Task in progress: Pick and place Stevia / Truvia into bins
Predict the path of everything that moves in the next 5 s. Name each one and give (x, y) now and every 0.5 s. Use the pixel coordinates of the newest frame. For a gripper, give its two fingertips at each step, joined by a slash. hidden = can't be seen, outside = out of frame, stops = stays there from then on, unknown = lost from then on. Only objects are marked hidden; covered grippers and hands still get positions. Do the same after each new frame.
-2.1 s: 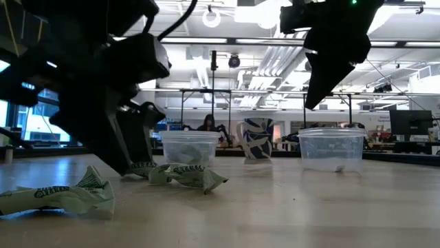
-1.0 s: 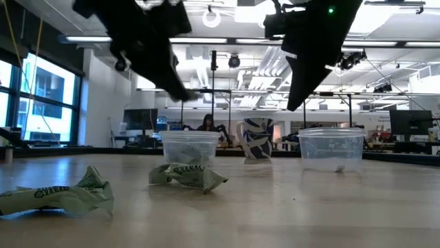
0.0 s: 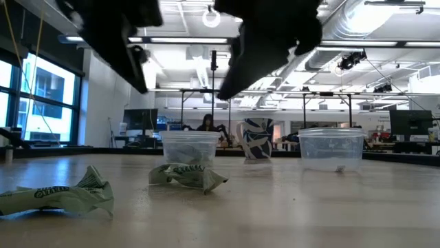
crumpled green Stevia packet: (171, 174) (171, 174) (171, 174) (171, 174) (169, 162) (175, 122) (194, 107) (193, 127) (191, 146) (190, 152) (190, 152)
robot's left gripper: (147, 93)/(134, 80) (76, 84)/(42, 62) (64, 84)/(27, 61) (68, 85)/(34, 65) (70, 85)/(39, 69) (69, 80)/(37, 65) (65, 76)/(32, 61) (76, 68)/(40, 45) (90, 72)/(29, 24) (65, 107)/outside (69, 197)/outside
robot's right gripper: (223, 100)/(219, 99) (195, 138)/(186, 134) (195, 169)/(184, 161) (189, 183)/(177, 176) (182, 178)/(179, 175) (183, 119)/(183, 119) (204, 112)/(205, 112) (196, 117)/(200, 116) (230, 111)/(225, 105) (308, 102)/(295, 97) (300, 92)/(290, 89)

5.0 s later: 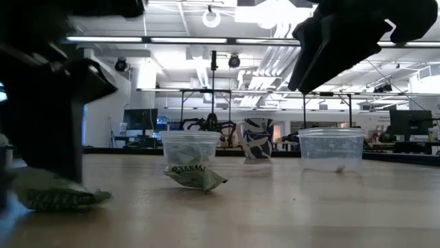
crumpled green Stevia packet: (56, 192) (86, 178) (157, 118) (189, 103) (188, 135) (188, 149) stops
crumpled green Stevia packet: (196, 178) (196, 178) (196, 178) (196, 178) (196, 178) (196, 178) (196, 178) (196, 178) (196, 178) (196, 178) (197, 158)
robot's left gripper: (69, 197)/outside (70, 213)/(64, 215) (181, 90)/(181, 90) (192, 112)/(192, 112) (187, 122)/(187, 120) (161, 111)/(162, 103) (78, 79)/(71, 67) (28, 78)/(2, 69) (11, 75)/outside (21, 80)/outside (18, 82)/outside
robot's right gripper: (300, 92)/(290, 89) (300, 93)/(292, 90) (281, 97)/(277, 92) (287, 94)/(286, 89) (283, 100)/(280, 97) (264, 101)/(260, 97) (252, 97)/(250, 98) (192, 108)/(204, 111) (184, 172)/(200, 166) (195, 197)/(205, 186) (190, 194)/(192, 192)

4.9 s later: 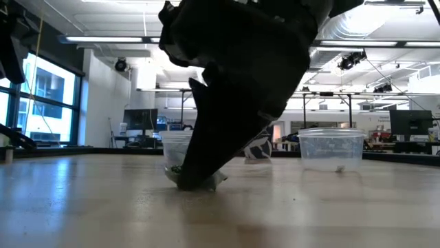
crumpled green Stevia packet: (195, 177) (202, 104) (199, 106) (191, 151) stops
robot's left gripper: (18, 82)/outside (19, 82)/outside (23, 78)/(7, 67) (45, 71)/(40, 59) (108, 66)/(101, 52) (159, 57)/(162, 39) (134, 5)/outside outside (122, 40)/(112, 21) (112, 56)/(105, 39) (116, 73)/(110, 58)
robot's right gripper: (192, 201)/(197, 195) (191, 105)/(191, 105) (195, 104)/(196, 105) (209, 104)/(212, 104) (246, 44)/(247, 53) (309, 59)/(310, 63) (331, 19)/(330, 29) (350, 14)/(345, 29) (350, 46)/(348, 59) (354, 31)/(350, 44) (350, 52)/(342, 65)

